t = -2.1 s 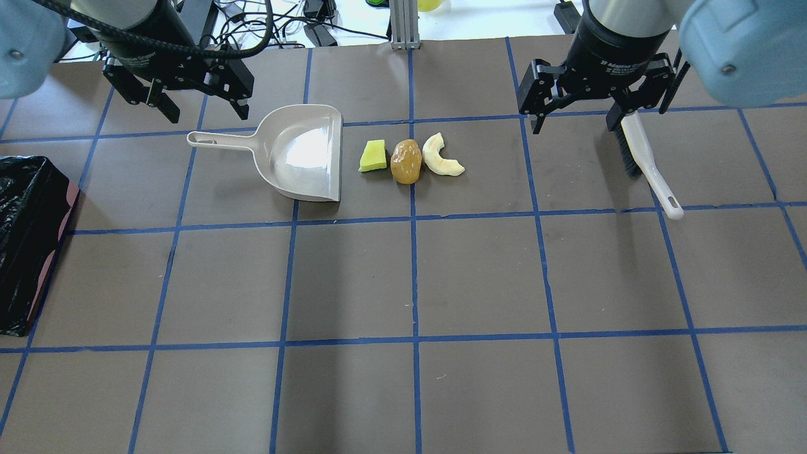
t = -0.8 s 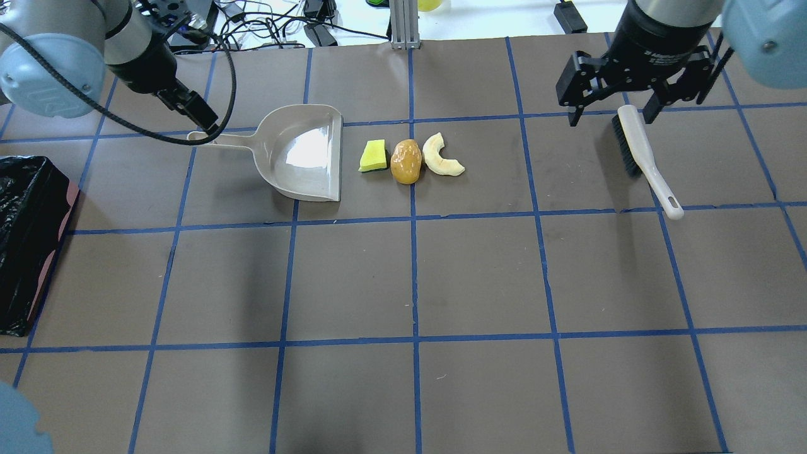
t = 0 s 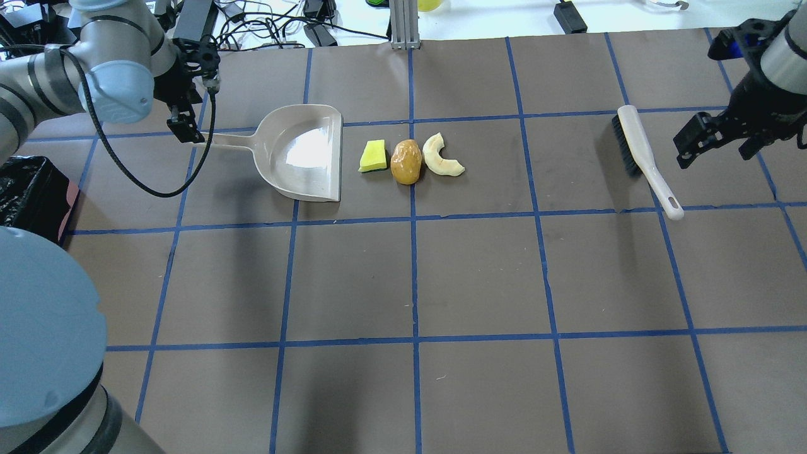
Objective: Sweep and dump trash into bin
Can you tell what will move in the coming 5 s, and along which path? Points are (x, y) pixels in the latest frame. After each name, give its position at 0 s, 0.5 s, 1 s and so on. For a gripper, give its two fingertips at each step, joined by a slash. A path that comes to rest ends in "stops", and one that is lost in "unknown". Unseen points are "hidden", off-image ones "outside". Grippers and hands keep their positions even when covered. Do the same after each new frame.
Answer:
white hand brush with black bristles: (644, 156) (644, 156) (644, 156) (644, 156) (645, 156) (647, 155) (627, 147) (584, 143) (535, 148) (482, 160) (458, 166)
robot's left gripper: (198, 106)/(200, 143) (226, 110)/(221, 144) (223, 123)/(218, 155) (222, 138)/(220, 163) (222, 141)/(221, 153) stops
robot's right gripper: (682, 161)/(741, 154) (665, 184)/(716, 177) (652, 191)/(698, 185) (648, 198)/(688, 193) (650, 198)/(679, 195) (659, 194)/(673, 193) (659, 183)/(672, 181) (603, 179)/(616, 178) (528, 187)/(541, 188) (476, 200)/(489, 202) (460, 212)/(473, 214)

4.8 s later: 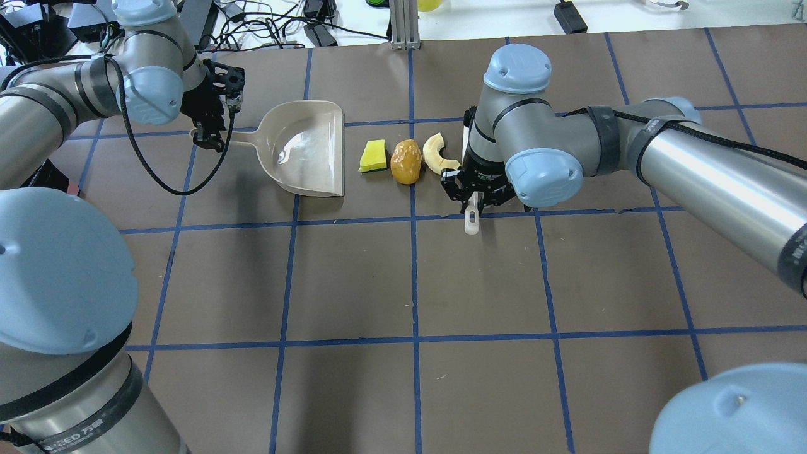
beige dustpan: (290, 148) (290, 148) (290, 148) (290, 148) (290, 148) (289, 148) (278, 140) (264, 129) (250, 119) (129, 102) (21, 126)
white hand brush with black bristles: (469, 166) (438, 166) (402, 167) (359, 169) (326, 171) (308, 173) (355, 161) (422, 145) (489, 130) (587, 135) (638, 143)
yellow-green sponge piece: (373, 156) (363, 159) (349, 155) (327, 148) (293, 148) (277, 145) (265, 137) (253, 128) (241, 119) (115, 102) hidden
brown potato: (406, 161) (395, 163) (373, 163) (339, 161) (304, 164) (287, 163) (275, 157) (264, 149) (253, 141) (126, 128) hidden
pale yellow curved food piece: (440, 156) (423, 153) hidden hidden hidden hidden hidden hidden (271, 111) (149, 94) (29, 114)
robot's left gripper: (225, 140)/(224, 152) (225, 140)/(224, 152) (225, 140)/(224, 152) (225, 140)/(224, 152) (225, 140)/(224, 152) (225, 141)/(223, 153) (224, 141)/(223, 153) (224, 140)/(223, 153) (184, 135)/(184, 147) (66, 120)/(66, 132) outside
robot's right gripper: (465, 209)/(478, 211) (441, 213)/(454, 215) (394, 209)/(406, 212) (348, 212)/(361, 216) (309, 212)/(322, 217) (282, 213)/(294, 219) (295, 198)/(307, 204) (351, 184)/(364, 189) (475, 172)/(490, 175) (601, 173)/(616, 174) (647, 184)/(661, 185)

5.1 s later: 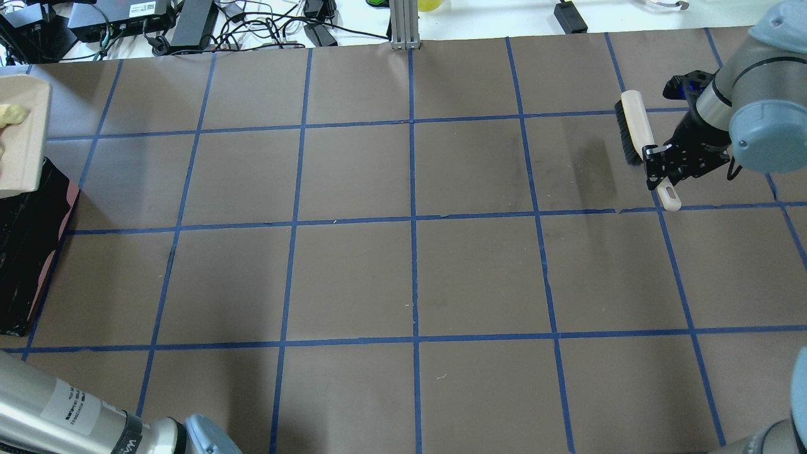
pale yellow curved food piece: (4, 122) hidden hidden hidden hidden hidden (6, 212) hidden hidden hidden hidden
robot's right gripper: (651, 185)/(665, 186) (656, 191)/(669, 190) (654, 193)/(667, 193) (653, 191)/(672, 190) (671, 171)/(723, 168) (691, 134)/(755, 134) (640, 120)/(710, 116) (615, 126)/(684, 121) (590, 131)/(660, 123) stops

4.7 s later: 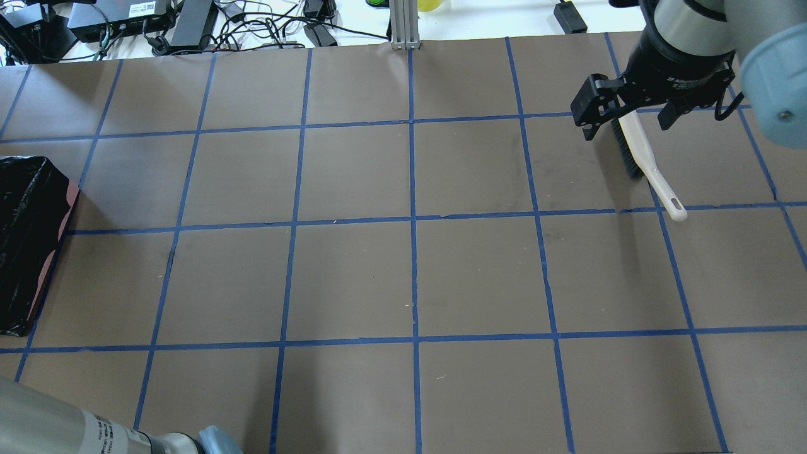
beige dustpan: hidden hidden hidden hidden hidden (31, 150) (130, 127) (219, 126) (266, 141) (281, 149) (286, 154)
robot's left gripper: outside outside outside outside outside outside (51, 104)/(46, 119) (149, 122)/(146, 136) (201, 141)/(199, 152) (219, 148)/(216, 159) (219, 135)/(213, 160)

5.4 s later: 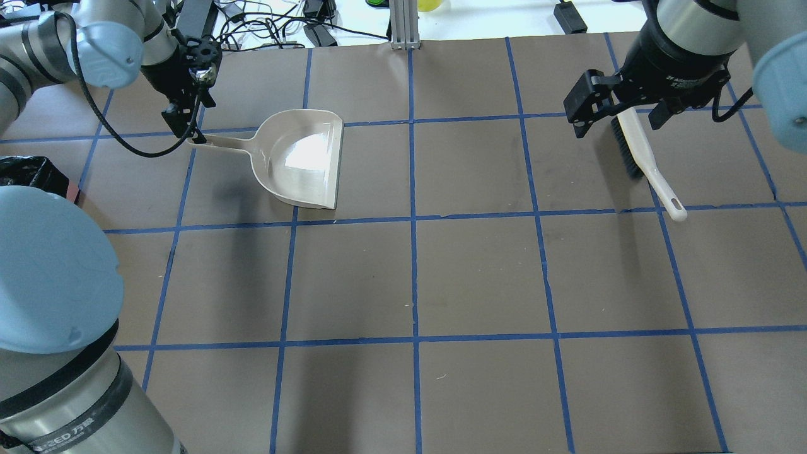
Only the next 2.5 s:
robot's left gripper: (212, 111)/(203, 144) (178, 75)/(171, 110) (165, 62)/(178, 98) (176, 91)/(218, 117) (171, 133)/(226, 149) (170, 129)/(232, 141)

